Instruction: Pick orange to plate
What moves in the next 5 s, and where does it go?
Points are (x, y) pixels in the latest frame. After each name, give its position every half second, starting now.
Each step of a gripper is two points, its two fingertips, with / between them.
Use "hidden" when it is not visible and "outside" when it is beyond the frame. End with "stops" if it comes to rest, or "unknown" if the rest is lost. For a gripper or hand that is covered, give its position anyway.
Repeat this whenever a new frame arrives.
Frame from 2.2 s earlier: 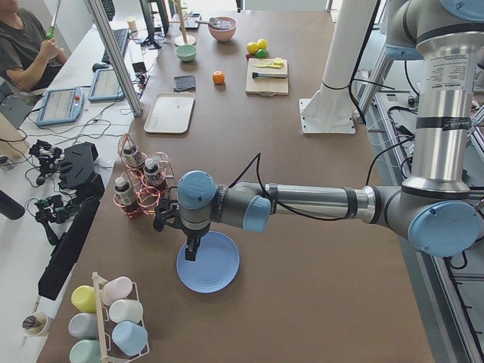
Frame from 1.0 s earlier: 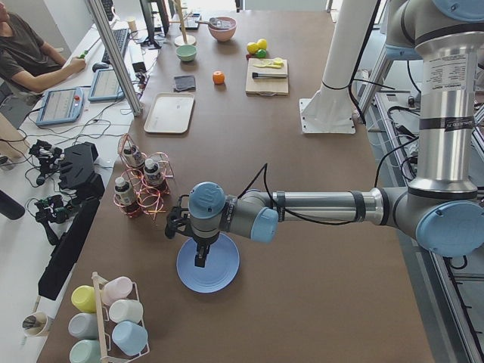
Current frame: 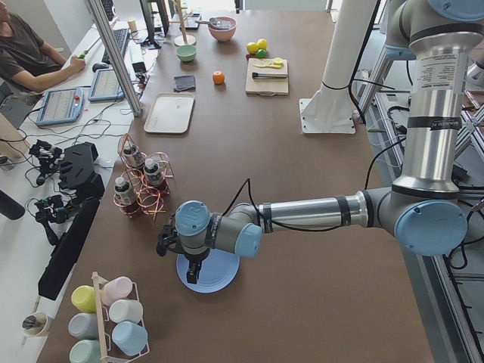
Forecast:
blue plate: (208, 262) (208, 262) (208, 262) (208, 262) (205, 250) (201, 233) (197, 216) (209, 168) (221, 123) (227, 118) (234, 112)
robot's left gripper: (195, 277)/(202, 251) (190, 288)/(198, 263) (194, 302)/(202, 277) (198, 309)/(205, 285) (201, 305)/(205, 292) (200, 294)/(201, 293) (192, 241)/(192, 240) (209, 171)/(209, 171) (226, 138)/(226, 137) (238, 128)/(238, 127) (239, 129)/(239, 128)
robot's right gripper: (238, 17)/(237, 12) (238, 19)/(236, 14) (239, 19)/(237, 14) (239, 20)/(237, 16) (239, 21)/(237, 16) (239, 21)/(238, 17) (238, 20)/(236, 16) (235, 26)/(233, 22) (230, 38)/(228, 32) (228, 54)/(225, 48) (226, 72)/(224, 64)

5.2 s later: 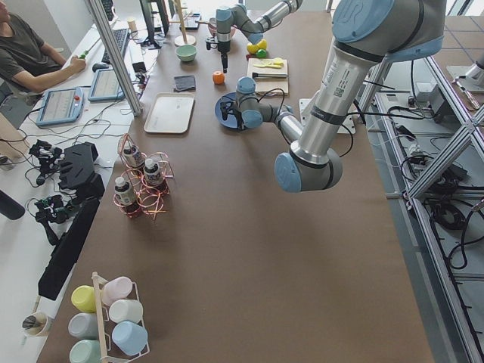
orange: (219, 77) (219, 77) (219, 77) hidden hidden hidden hidden hidden (242, 110) stops
robot's left gripper: (239, 131)/(238, 129) (238, 134)/(237, 126) (238, 133)/(236, 122) (238, 131)/(236, 120) (232, 134)/(230, 122) (222, 146)/(222, 133) (222, 145)/(221, 132) (223, 144)/(222, 130) (213, 153)/(216, 139) (204, 184)/(210, 165) (211, 224)/(218, 202)
robot's right gripper: (224, 75)/(223, 67) (220, 79)/(219, 71) (217, 81)/(216, 73) (216, 82)/(216, 76) (219, 91)/(219, 86) (234, 109)/(234, 102) (239, 114)/(240, 107) (237, 112)/(238, 104) (227, 83)/(228, 75) (228, 40)/(226, 34) (240, 17)/(238, 12)

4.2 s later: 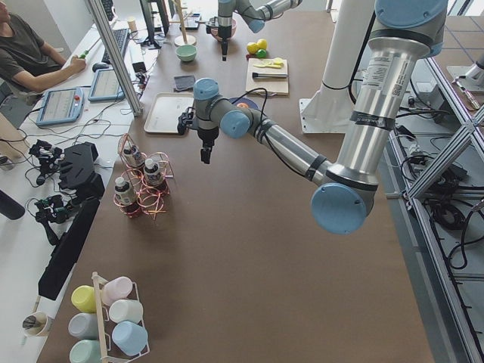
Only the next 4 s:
robot's left gripper: (207, 164)/(211, 148) (206, 203)/(213, 182) (213, 236)/(219, 212) (212, 248)/(217, 223) (213, 258)/(217, 232) (215, 260)/(218, 234) (215, 261)/(218, 235) stops
robot's right gripper: (224, 62)/(224, 56) (234, 26)/(232, 21) (242, 13)/(240, 8) stops

